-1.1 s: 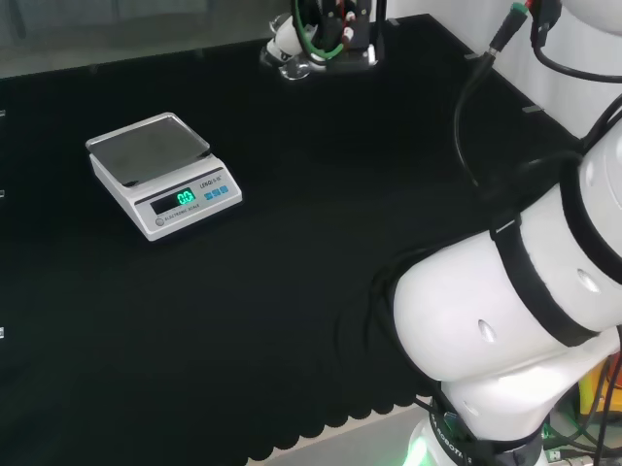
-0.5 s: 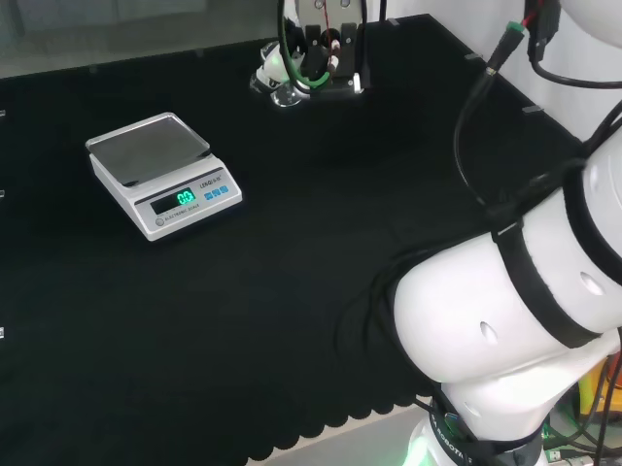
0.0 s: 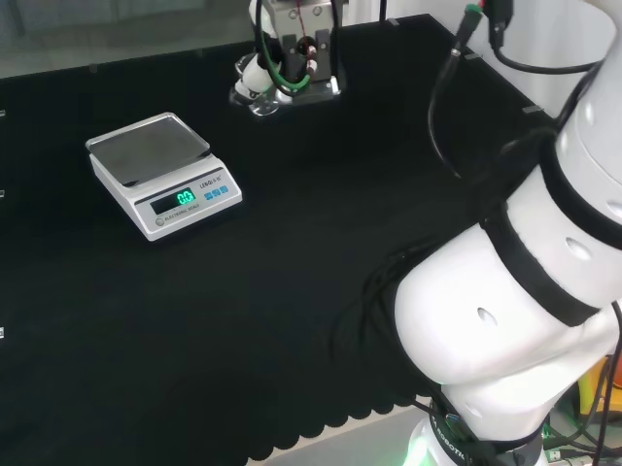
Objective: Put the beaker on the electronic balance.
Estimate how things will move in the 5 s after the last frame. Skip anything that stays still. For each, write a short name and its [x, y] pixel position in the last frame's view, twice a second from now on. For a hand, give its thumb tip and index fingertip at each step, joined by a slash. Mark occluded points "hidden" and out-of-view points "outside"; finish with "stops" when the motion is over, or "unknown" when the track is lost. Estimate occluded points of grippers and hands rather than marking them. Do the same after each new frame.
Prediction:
clear glass beaker: [264, 84] [220, 89] [158, 88] [120, 102] [132, 117] [155, 124] [159, 126] [159, 130] [160, 134] stops
robot hand: [283, 95]/[237, 97] [237, 98]/[193, 101] [172, 96]/[132, 99] [126, 108]/[91, 113] [135, 120]/[104, 128] [159, 126]/[130, 134] [164, 129]/[133, 133] [166, 127]/[130, 130] [168, 125]/[126, 126] [185, 117]/[135, 113] [224, 98]/[161, 84]

